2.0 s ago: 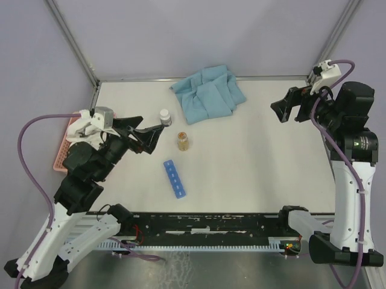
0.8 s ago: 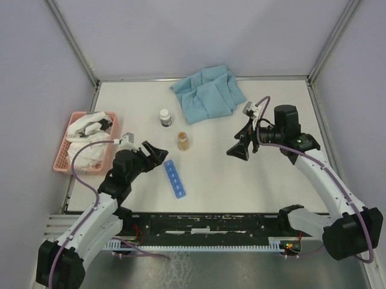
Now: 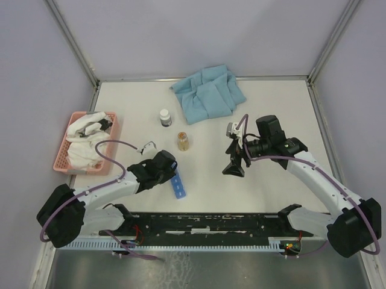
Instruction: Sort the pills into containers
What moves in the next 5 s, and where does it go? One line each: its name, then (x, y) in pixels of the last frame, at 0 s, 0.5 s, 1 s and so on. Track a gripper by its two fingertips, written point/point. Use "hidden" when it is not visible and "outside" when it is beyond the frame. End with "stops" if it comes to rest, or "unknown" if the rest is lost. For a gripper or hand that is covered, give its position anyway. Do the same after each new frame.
blue pill organizer: (174, 179) (181, 182) (191, 184) (198, 181) (202, 178) (205, 175) (206, 178) (208, 179) (212, 178) stops
robot's left gripper: (168, 174)/(174, 170) (175, 180)/(180, 177) (184, 188)/(189, 186) (207, 182)/(214, 181) (197, 169)/(206, 171) (183, 167)/(186, 168) (187, 173)/(188, 173) (205, 189)/(207, 189) (210, 185)/(214, 187) (178, 166)/(191, 171) (172, 169)/(186, 172)
robot's right gripper: (223, 172)/(226, 153) (223, 173)/(226, 155) (218, 170)/(223, 156) (226, 158)/(235, 146) (230, 166)/(232, 154) (232, 180)/(231, 176) (229, 188)/(229, 188) (232, 172)/(232, 172) (229, 170)/(232, 159) (233, 186)/(229, 166) (226, 191)/(223, 172)

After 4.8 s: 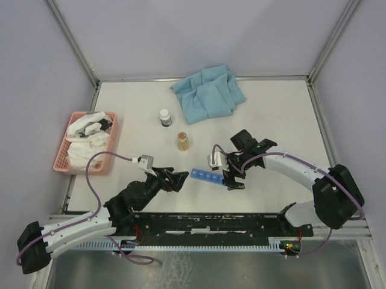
robot's left gripper: (173, 168)/(187, 171) (170, 171)/(185, 173) (170, 172)/(185, 173) (174, 173)/(187, 174) (179, 176)/(190, 176) (189, 176)/(198, 177) (201, 175)/(208, 175) (206, 176)/(208, 176) (205, 176)/(207, 176) (199, 175)/(201, 175) (199, 176)/(201, 176)
robot's right gripper: (228, 189)/(224, 170) (223, 189)/(222, 172) (220, 186)/(220, 171) (219, 184)/(219, 173) (219, 178)/(219, 170) (220, 179)/(219, 170) (220, 181)/(218, 171) (221, 182)/(218, 172) (223, 187)/(218, 168) (225, 182)/(222, 163) (221, 179)/(219, 163)

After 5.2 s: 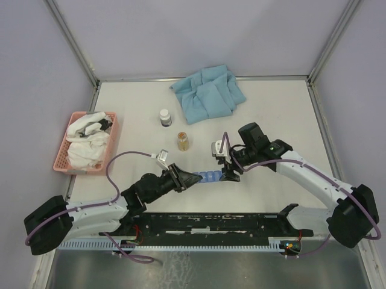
robot's right gripper: (219, 180)/(218, 164) (221, 176)/(220, 172) (214, 178)/(214, 178) (212, 179)/(212, 179) (211, 180)/(211, 180) (218, 181)/(218, 163) (220, 180)/(218, 161) (219, 180)/(217, 165) (219, 181)/(217, 168) (219, 180)/(218, 170) (220, 182)/(218, 171)

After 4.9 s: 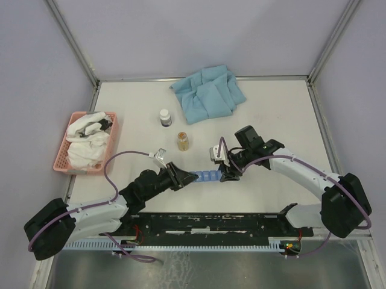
blue pill organizer: (203, 176) (202, 178) (202, 177) (203, 177) (203, 176) (204, 178) (205, 179) (205, 179) (201, 171) (198, 166) (198, 165)
robot's left gripper: (195, 176)/(197, 175) (194, 178)/(196, 177) (195, 177)/(197, 176) (196, 176)/(198, 176) (196, 176)/(198, 175) (198, 178)/(200, 177) (199, 179)/(201, 179) (199, 180)/(201, 179) (193, 173)/(195, 173) (191, 166)/(193, 165) (191, 166)/(193, 165)
robot's right gripper: (220, 180)/(218, 171) (222, 173)/(222, 156) (221, 186)/(217, 165) (221, 183)/(218, 162) (223, 175)/(223, 155) (223, 170)/(226, 152) (223, 170)/(225, 156) (221, 171)/(223, 158) (217, 165)/(222, 155) (216, 160)/(220, 156) (216, 159)/(218, 157)

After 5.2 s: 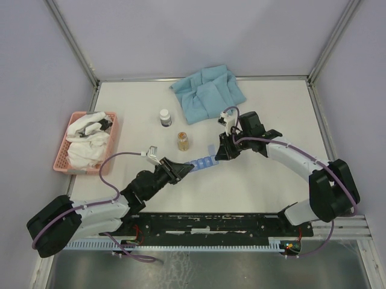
blue pill organizer: (198, 164) (199, 165) (209, 165) (217, 163) stops
robot's left gripper: (191, 166)/(193, 165) (191, 166)/(193, 165) (189, 168)/(194, 164) (171, 165)/(180, 162) (166, 163)/(178, 160) (158, 149)/(172, 146) (151, 124)/(169, 120) (160, 101)/(172, 101) (158, 109)/(169, 110) (160, 111)/(169, 112) (160, 112)/(169, 113)
robot's right gripper: (216, 158)/(217, 157) (216, 158)/(216, 158) (220, 156)/(220, 156) (234, 152)/(234, 152) (236, 155)/(236, 155) (231, 152)/(238, 151) (222, 150)/(226, 142) (220, 156)/(221, 143) (221, 158)/(222, 146) stops

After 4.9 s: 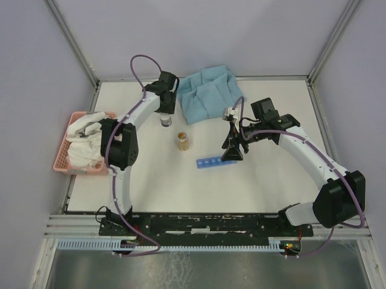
white-capped pill bottle: (165, 117) (165, 117) (168, 112) (187, 127) (206, 143) (220, 154) (221, 153) (222, 153) (222, 156) (222, 164) (222, 167)
robot's left gripper: (160, 112)/(169, 113) (162, 112)/(168, 113) (161, 107)/(167, 107) (195, 131)/(200, 133) (208, 147)/(213, 149) (213, 149)/(218, 151) (213, 148)/(218, 150) (213, 148)/(218, 151) (197, 155)/(204, 168) (206, 156)/(210, 176) (217, 160)/(219, 177)
robot's right gripper: (221, 159)/(222, 147) (221, 159)/(222, 148) (222, 160)/(222, 148) (222, 162)/(224, 142) (220, 162)/(222, 141) (216, 165)/(217, 147) (216, 165)/(216, 147) (216, 164)/(216, 152) (219, 169)/(217, 157) (221, 177)/(217, 164) (221, 179)/(216, 166)

